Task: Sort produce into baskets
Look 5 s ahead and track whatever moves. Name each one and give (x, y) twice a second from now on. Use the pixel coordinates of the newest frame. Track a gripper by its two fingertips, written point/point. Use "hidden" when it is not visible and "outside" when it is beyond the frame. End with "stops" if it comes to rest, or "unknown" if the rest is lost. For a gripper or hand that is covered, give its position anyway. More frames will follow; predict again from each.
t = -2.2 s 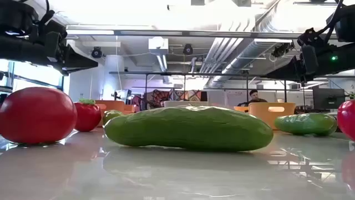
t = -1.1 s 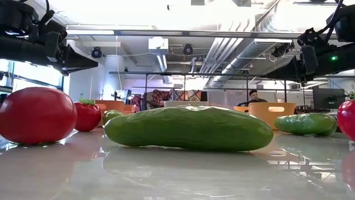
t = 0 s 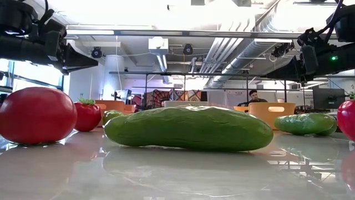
robot's left gripper: (98, 63)/(98, 63) (98, 60)/(98, 60) (101, 43)/(101, 43) (125, 51)/(125, 51) (141, 41)/(141, 41) (137, 42)/(137, 42) (152, 46)/(151, 44) (151, 86)/(142, 80) (159, 107)/(144, 100) (153, 125)/(135, 121) (143, 130)/(121, 130)

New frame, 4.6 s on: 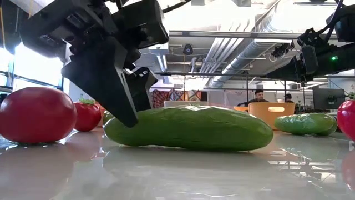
large green cucumber: (189, 128) (189, 128) (190, 129) (196, 105) (195, 56) (188, 56) (181, 69) (184, 82) (186, 98) stops
robot's left gripper: (149, 128)/(130, 125) (140, 131)/(117, 131) (135, 131)/(119, 132) (135, 117)/(119, 116) (166, 54)/(165, 46) (163, 70)/(165, 68) (162, 72)/(161, 73) (168, 86)/(171, 83) (173, 99)/(178, 96) stops

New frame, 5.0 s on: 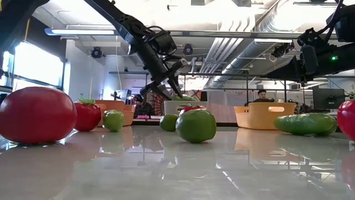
robot's left gripper: (173, 102)/(179, 98) (171, 106)/(177, 102) (173, 100)/(181, 94) (173, 76)/(176, 73) (167, 69)/(167, 69) (166, 65)/(166, 65) (159, 69)/(159, 69) (154, 64)/(154, 64) (156, 57)/(156, 57) (149, 71)/(149, 71) (133, 70)/(133, 70)
robot's right gripper: (267, 77)/(267, 77) (267, 77)/(267, 77) (267, 77)/(267, 77) (267, 77)/(267, 77) (267, 77)/(267, 77) (267, 77)/(267, 77) (267, 75)/(267, 75) (265, 63)/(265, 63) (255, 55)/(255, 55) (223, 53)/(224, 53) (218, 60)/(218, 61)

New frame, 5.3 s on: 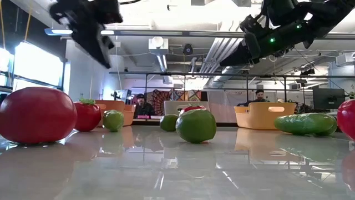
red tomato with green stem: (85, 116) (85, 116) (85, 116) (85, 116) (89, 106) (100, 87) (109, 99) (110, 103) (110, 106) (109, 108) hidden
robot's left gripper: (105, 68)/(101, 66) (90, 85)/(86, 83) (90, 103)/(84, 105) (89, 109)/(82, 112) (83, 104)/(77, 106) (107, 70)/(109, 68) (110, 91)/(117, 92) (107, 104)/(114, 106) stops

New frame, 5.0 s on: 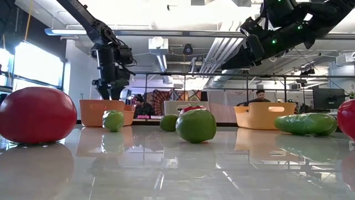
robot's left gripper: (108, 103)/(115, 105) (119, 94)/(127, 95) (129, 68)/(137, 66) (123, 61)/(130, 57) (122, 57)/(129, 54) (122, 57)/(129, 54) (122, 58)/(129, 54) (122, 58)/(129, 54) (122, 58)/(129, 54) (122, 58)/(129, 54) (125, 60)/(130, 56)
robot's right gripper: (221, 68)/(221, 68) (221, 68)/(221, 69) (199, 69)/(200, 69) (192, 94)/(192, 94) (193, 114)/(193, 114) (186, 112)/(186, 112) (176, 112)/(176, 112) (177, 111)/(177, 111) (185, 117)/(185, 117) (181, 115)/(181, 115) (189, 113)/(189, 113)

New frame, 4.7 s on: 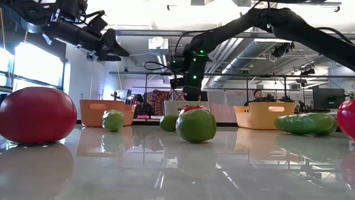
green lime: (170, 123) (170, 123) (170, 123) (170, 123) (170, 123) (170, 123) (170, 123) (172, 123) (168, 86) (227, 82) hidden
robot's left gripper: (122, 59)/(129, 56) (125, 61)/(130, 58) (134, 60)/(135, 59) (132, 60)/(132, 60) (133, 59)/(133, 59) (133, 59)/(133, 59) (132, 63)/(132, 63) (132, 65)/(132, 65) (131, 67)/(131, 67) stops
robot's right gripper: (187, 117)/(187, 117) (184, 96)/(184, 96) (172, 90)/(172, 90) (186, 78)/(186, 78) (191, 83)/(191, 83) (164, 99)/(173, 99) (163, 118)/(175, 115) (166, 123)/(174, 121) (164, 83)/(169, 82) (226, 77)/(230, 74) (252, 108)/(257, 105)

